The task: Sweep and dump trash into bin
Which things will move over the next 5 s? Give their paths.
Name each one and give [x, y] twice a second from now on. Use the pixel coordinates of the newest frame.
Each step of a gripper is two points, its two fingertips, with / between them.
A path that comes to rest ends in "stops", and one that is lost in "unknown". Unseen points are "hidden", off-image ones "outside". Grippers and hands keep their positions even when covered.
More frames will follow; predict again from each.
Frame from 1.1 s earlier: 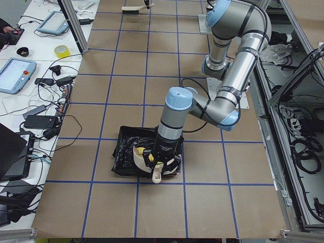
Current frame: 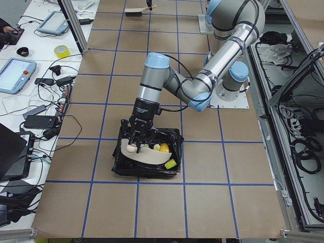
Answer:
beige dustpan: [145, 153] [138, 115] [134, 87] [135, 81] [136, 74] [132, 76] [129, 78] stops
robot's left gripper: [129, 150]/[137, 153] [122, 126]/[130, 129] [122, 90]/[128, 93] [130, 81]/[135, 81] [130, 83]/[135, 83] [127, 85]/[132, 86] [123, 87]/[128, 87] [122, 84]/[128, 84] [119, 63]/[133, 65] [137, 42]/[150, 38] [160, 32]/[167, 22]
robot's right gripper: [151, 13]/[151, 11] [150, 13]/[151, 8] [149, 5]/outside outside outside outside stops

